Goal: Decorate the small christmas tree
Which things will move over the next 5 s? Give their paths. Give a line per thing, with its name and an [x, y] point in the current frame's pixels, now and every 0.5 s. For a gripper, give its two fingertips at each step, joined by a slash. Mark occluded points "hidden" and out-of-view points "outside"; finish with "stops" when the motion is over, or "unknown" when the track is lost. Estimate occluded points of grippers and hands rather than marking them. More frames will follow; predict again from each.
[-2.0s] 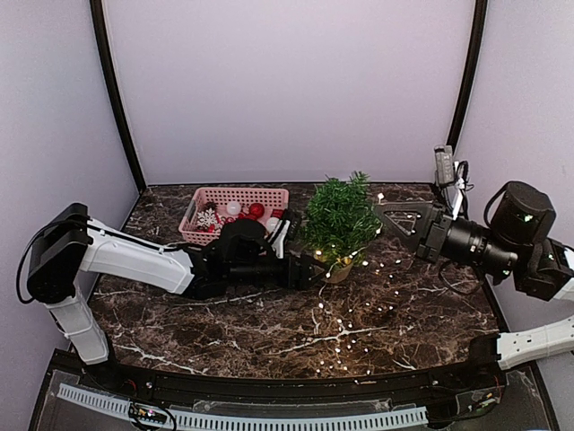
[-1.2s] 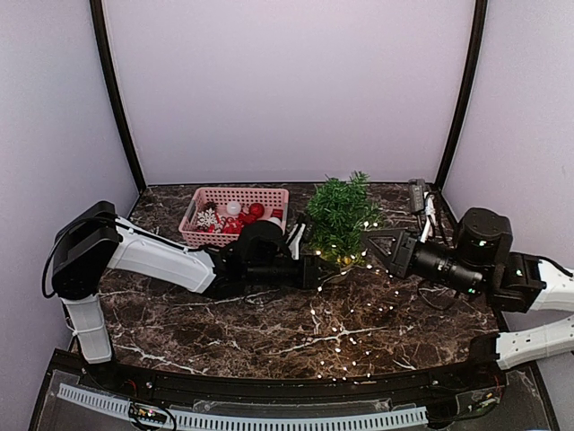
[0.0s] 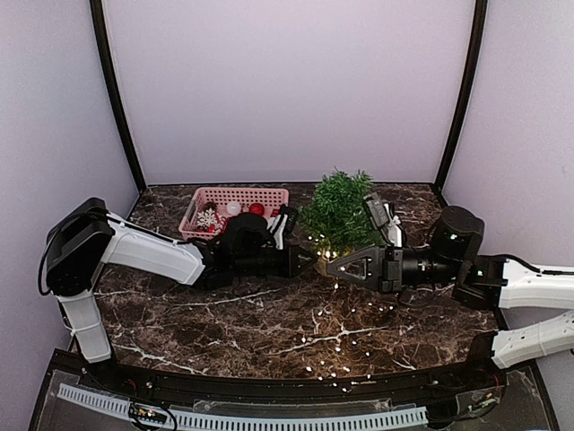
small potted christmas tree: [338, 220] [332, 223] stops
string of fairy lights: [341, 320] [342, 319] [345, 311] [342, 310] [343, 311] [343, 311] [345, 309] [347, 306] [349, 301] [351, 296] [352, 294]
robot's left gripper: [315, 259]/[316, 259] [305, 257]/[306, 257] [290, 256]/[299, 261] [277, 232]/[298, 238] [305, 263]/[325, 266] [313, 265]/[337, 269] [322, 266]/[332, 268] [311, 260]/[312, 261] [299, 266]/[300, 266] [298, 263]/[299, 263] [296, 260]/[297, 260]
robot's right gripper: [328, 268]/[328, 268] [336, 265]/[336, 265] [338, 221]/[338, 221] [323, 220]/[323, 220] [329, 217]/[329, 217] [332, 221]/[333, 220] [335, 220]/[335, 220] [353, 214]/[354, 214] [357, 193]/[358, 193] [369, 171]/[369, 171] [377, 187]/[377, 187]

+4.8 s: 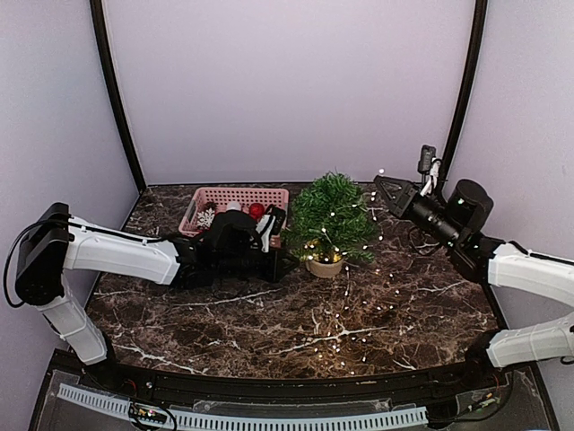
string of fairy lights: [352, 293] [351, 296] [350, 299] [343, 303] [338, 305] [337, 305] [337, 305] [337, 305] [336, 305] [335, 303] [345, 289]
robot's left gripper: [297, 262]/[297, 262] [288, 250]/[289, 250] [269, 238]/[288, 241] [274, 237]/[295, 246] [316, 268]/[328, 279] [323, 274]/[330, 278] [326, 274]/[328, 275] [327, 281]/[329, 282] [321, 268]/[321, 268] [322, 246]/[322, 246] [321, 249]/[321, 249]
robot's right gripper: [376, 179]/[376, 179] [373, 198]/[373, 198] [368, 210]/[368, 210] [359, 222]/[359, 222] [348, 228]/[348, 228] [341, 234]/[341, 234] [340, 233]/[340, 233] [340, 231]/[340, 231] [344, 239]/[347, 233] [329, 289]/[334, 274] [313, 302]/[318, 294]

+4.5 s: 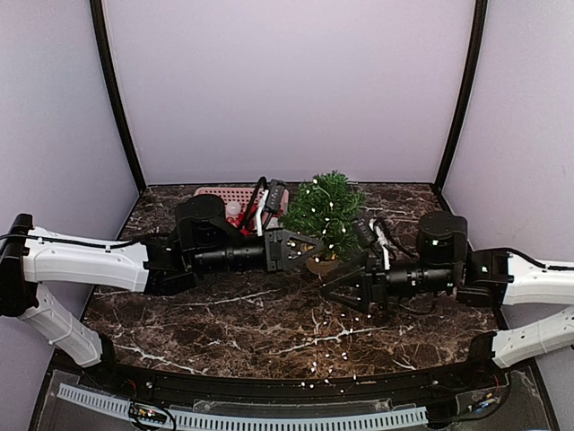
string of fairy lights: [335, 303] [345, 288] [356, 274] [365, 262] [367, 262] [365, 261] [352, 256] [345, 254] [351, 268] [358, 301] [357, 321]
robot's left gripper: [322, 246]/[322, 246] [321, 249]/[321, 249] [307, 250]/[322, 251] [307, 272]/[323, 275] [311, 263]/[337, 264] [313, 259]/[332, 259] [314, 261]/[323, 261] [314, 260]/[317, 260] [305, 259]/[307, 259] stops
robot's right gripper: [322, 293]/[329, 278] [315, 302]/[318, 296] [354, 252]/[354, 251] [409, 232]/[410, 232] [407, 232]/[407, 232] [395, 230]/[395, 229] [369, 204]/[369, 204] [353, 196]/[353, 196] [385, 233]/[385, 233] [391, 303]/[391, 303] [386, 346]/[387, 346]

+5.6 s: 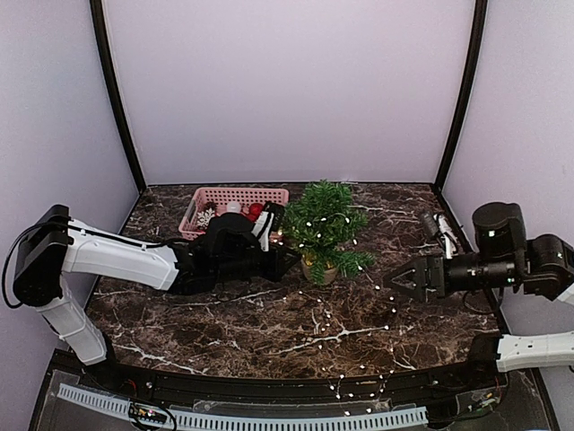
string of fairy lights: [347, 310] [346, 307] [348, 310] [349, 312] [350, 315] [349, 319] [343, 330] [345, 329] [347, 327] [342, 336] [340, 339]
robot's right gripper: [384, 280]/[406, 275] [360, 211]/[389, 199] [334, 235]/[344, 224] [340, 241]/[347, 232] [345, 248]/[354, 238] [346, 258]/[346, 258] [342, 306]/[342, 306] [366, 268]/[366, 268] [388, 273]/[388, 273] [334, 295]/[334, 295] [327, 311]/[327, 311]

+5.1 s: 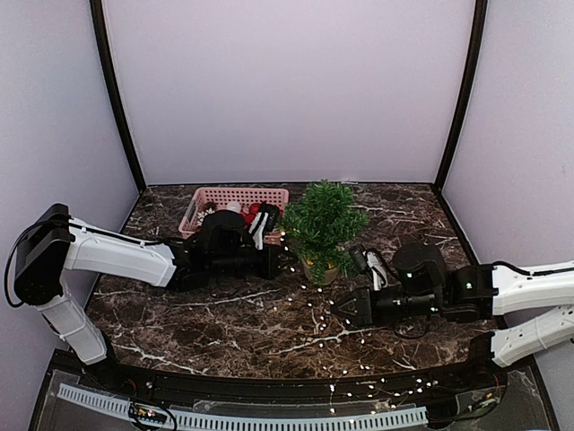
string of fairy lights: [340, 339] [343, 339] [344, 335] [344, 329] [342, 320] [337, 316] [333, 319] [328, 322] stops
robot's left gripper: [296, 258]/[297, 259] [296, 258]/[297, 259] [296, 258]/[297, 258] [293, 258]/[294, 258] [289, 260]/[290, 260] [281, 261]/[282, 262] [278, 250]/[279, 250] [256, 244]/[277, 247] [274, 272]/[290, 273] [285, 269]/[289, 269] [283, 265]/[284, 265]
robot's right gripper: [332, 309]/[332, 309] [354, 313]/[354, 313] [343, 309]/[344, 309] [368, 274]/[369, 274] [367, 248]/[368, 248] [374, 244]/[375, 244] [358, 257]/[358, 257] [349, 271]/[350, 271] [350, 275]/[350, 275] [348, 283]/[348, 283] [347, 285]/[348, 286]

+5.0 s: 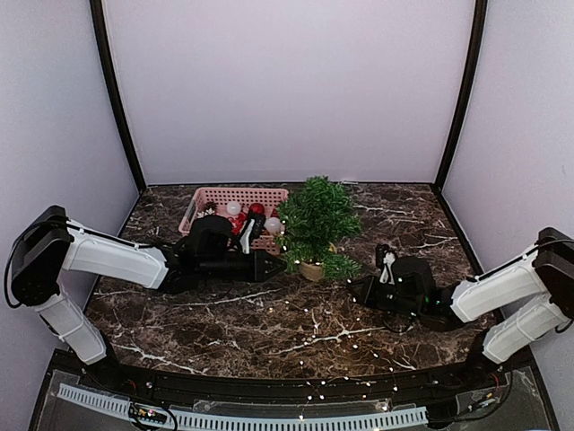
string of fairy lights: [327, 326] [325, 325] [325, 325] [325, 325] [325, 325] [322, 324] [319, 322] stops
robot's left gripper: [284, 265]/[285, 265] [261, 256]/[276, 257] [285, 266]/[307, 268] [309, 275]/[333, 276] [314, 275]/[316, 276] [288, 271]/[289, 272] [269, 262]/[278, 265] [258, 264]/[279, 267] [269, 283]/[286, 282] [279, 279]/[280, 279] [280, 276]/[281, 276]
robot's right gripper: [348, 286]/[348, 286] [340, 284]/[340, 284] [339, 285]/[340, 285] [341, 284]/[341, 284] [343, 283]/[343, 283] [332, 290]/[332, 290] [323, 280]/[323, 280] [312, 280]/[312, 280] [306, 281]/[306, 281] [309, 288]/[327, 285] [341, 317]/[361, 314]

